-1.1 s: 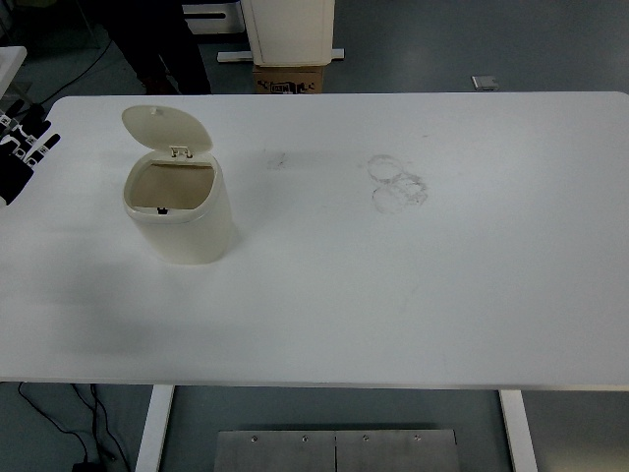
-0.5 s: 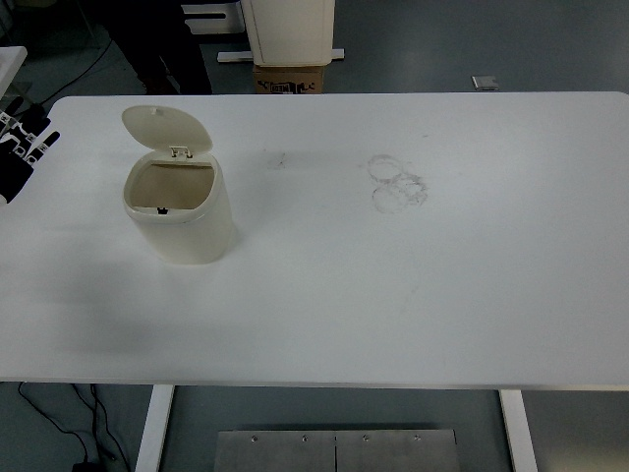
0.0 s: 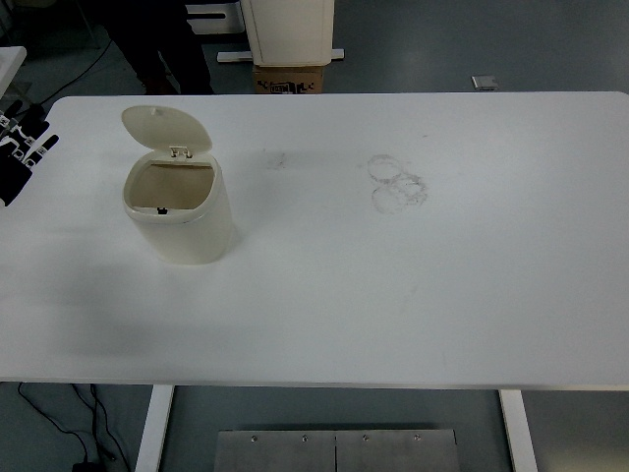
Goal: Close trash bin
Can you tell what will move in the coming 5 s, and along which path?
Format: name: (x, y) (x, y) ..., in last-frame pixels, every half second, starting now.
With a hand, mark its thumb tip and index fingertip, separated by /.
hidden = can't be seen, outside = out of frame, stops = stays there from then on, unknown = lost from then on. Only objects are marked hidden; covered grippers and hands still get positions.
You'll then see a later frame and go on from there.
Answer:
cream trash bin lid: (167, 130) (167, 130) (167, 130) (167, 130) (167, 130) (166, 131) (166, 141) (169, 159) (171, 170) (172, 180) (172, 182)
black and white robot hand: (42, 113)/(57, 137) (45, 113)/(62, 136) (61, 82)/(76, 75) (126, 93)/(139, 84) (146, 131)/(161, 89) (148, 155)/(163, 102) (160, 177)/(178, 122) (161, 199)/(169, 152) (158, 214)/(164, 167) (154, 230)/(162, 184) (154, 238)/(163, 190)

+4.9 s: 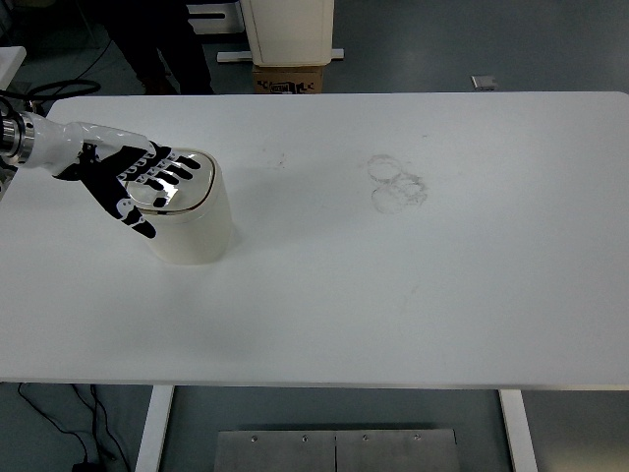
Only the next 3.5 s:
black and white robot hand: (154, 237)/(163, 189) (153, 241)/(162, 193) (155, 212)/(164, 163) (161, 142)/(164, 113) (106, 98)/(121, 81) (57, 93)/(75, 100) (20, 133)/(36, 143) (21, 163)/(37, 174)

